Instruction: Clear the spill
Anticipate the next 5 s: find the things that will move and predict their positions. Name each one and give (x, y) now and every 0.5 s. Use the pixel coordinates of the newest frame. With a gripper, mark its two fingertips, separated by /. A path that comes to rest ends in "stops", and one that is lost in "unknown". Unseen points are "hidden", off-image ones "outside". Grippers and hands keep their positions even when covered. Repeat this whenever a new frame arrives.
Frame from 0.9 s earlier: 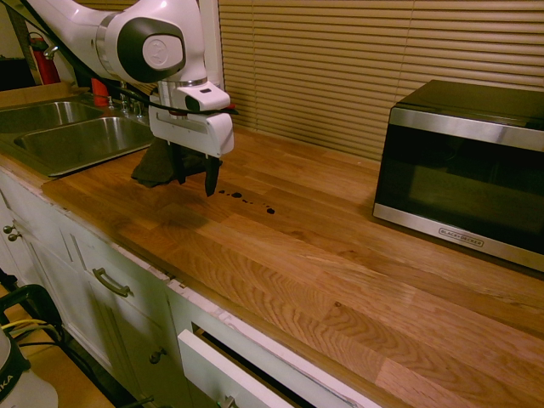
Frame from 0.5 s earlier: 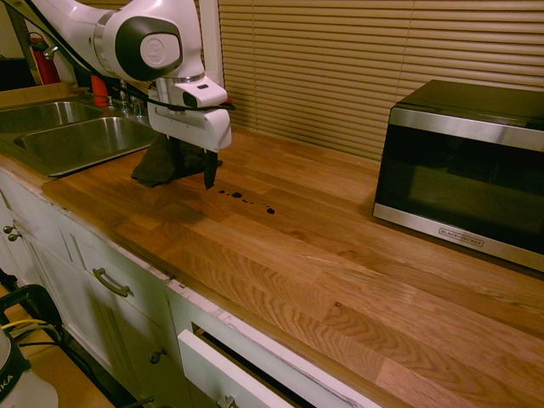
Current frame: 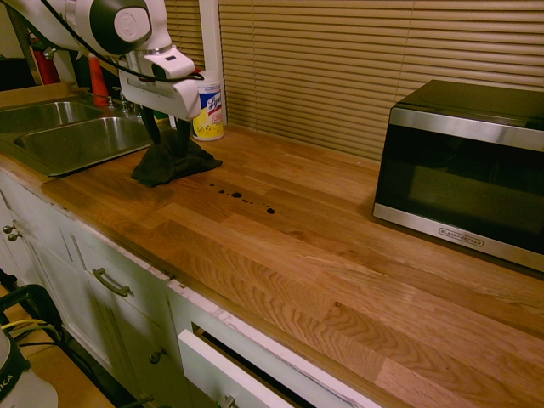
dark green cloth: (174, 160) (174, 160) (174, 160) (174, 160) (175, 160) (178, 159) (181, 163) (206, 173) (236, 184) (263, 196) (277, 202)
robot gripper: (157, 144)/(183, 155) (142, 124)/(167, 133) (151, 137)/(174, 147) (160, 149)/(178, 158) (166, 152)/(176, 157) (175, 151)/(182, 153) (182, 158)/(187, 161) (210, 169)/(215, 172) (243, 183)/(249, 185) (272, 196)/(278, 199) (284, 201)/(290, 205)

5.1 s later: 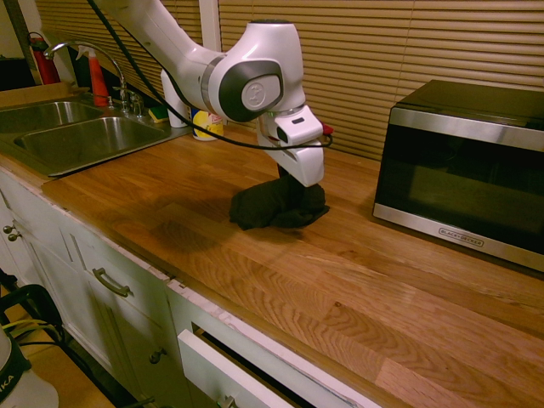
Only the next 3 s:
dark green cloth: (280, 203) (255, 191) (229, 178) (198, 166) (182, 159) stops
robot gripper: (286, 202)/(292, 206) (253, 186)/(259, 189) (219, 170)/(225, 172) (187, 158)/(193, 160) (173, 154)/(179, 156) (169, 153)/(180, 158) (163, 142)/(179, 149)

